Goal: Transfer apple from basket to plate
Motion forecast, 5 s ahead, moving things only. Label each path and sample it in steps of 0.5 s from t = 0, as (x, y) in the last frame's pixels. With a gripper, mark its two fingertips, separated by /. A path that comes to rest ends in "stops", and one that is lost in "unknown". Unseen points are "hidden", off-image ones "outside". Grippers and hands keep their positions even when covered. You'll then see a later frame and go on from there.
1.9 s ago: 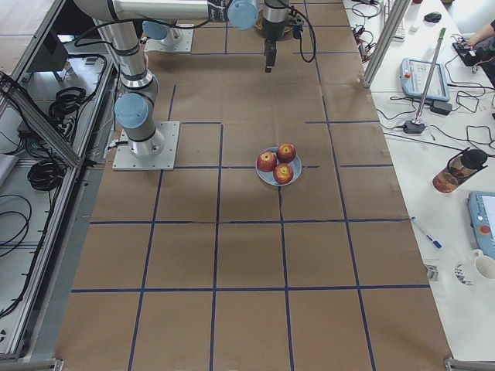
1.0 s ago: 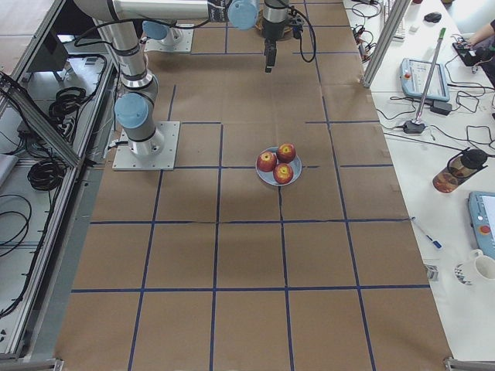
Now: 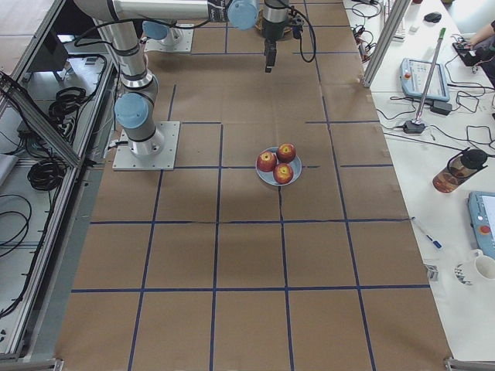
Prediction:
robot's left gripper: outside outside outside (281, 1)/(276, 10) (282, 13)/(277, 22) (280, 18)/(275, 27) (278, 21)/(275, 28) (280, 20)/(277, 25) (279, 26)/(278, 33) (277, 50)/(277, 58) (277, 70)/(276, 78)

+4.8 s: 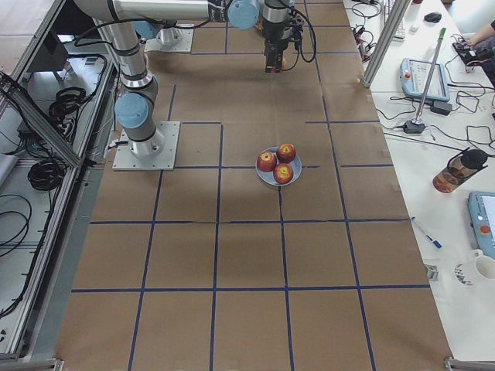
red-yellow apple: (278, 64) (278, 70) (278, 76) (277, 78) (277, 78) (277, 79) (277, 79) (277, 79) (277, 79) (280, 78) (286, 77)
robot's left gripper: (277, 64)/(277, 72) (277, 72)/(276, 80) (277, 76)/(276, 85) (276, 76)/(276, 85) (280, 64)/(279, 77) (277, 14)/(275, 26) outside outside outside outside outside
robot's right gripper: (267, 56)/(268, 72) (267, 56)/(268, 72) (267, 57)/(268, 72) (270, 56)/(271, 72) (270, 56)/(271, 71) (271, 56)/(272, 71) (277, 52)/(278, 66) (282, 55)/(283, 68) (282, 67)/(282, 80) (276, 75)/(276, 87) (279, 77)/(279, 85)

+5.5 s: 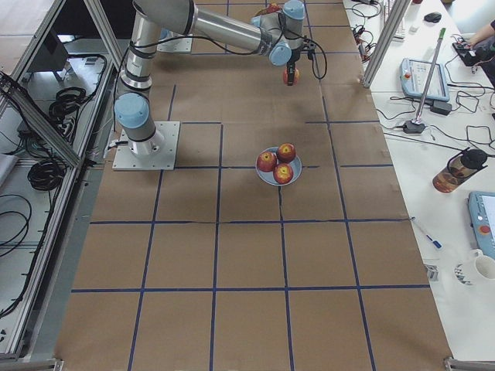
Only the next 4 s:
red-yellow apple: (291, 76) (287, 110) (276, 139) (276, 149) (278, 151) stops
robot's right gripper: (290, 78)/(290, 86) (287, 109)/(289, 118) (274, 142)/(276, 153) (274, 149)/(277, 160) (278, 152)/(281, 163) (277, 153)/(280, 164) (279, 146)/(284, 164) (291, 122)/(297, 140) (283, 73)/(287, 90)

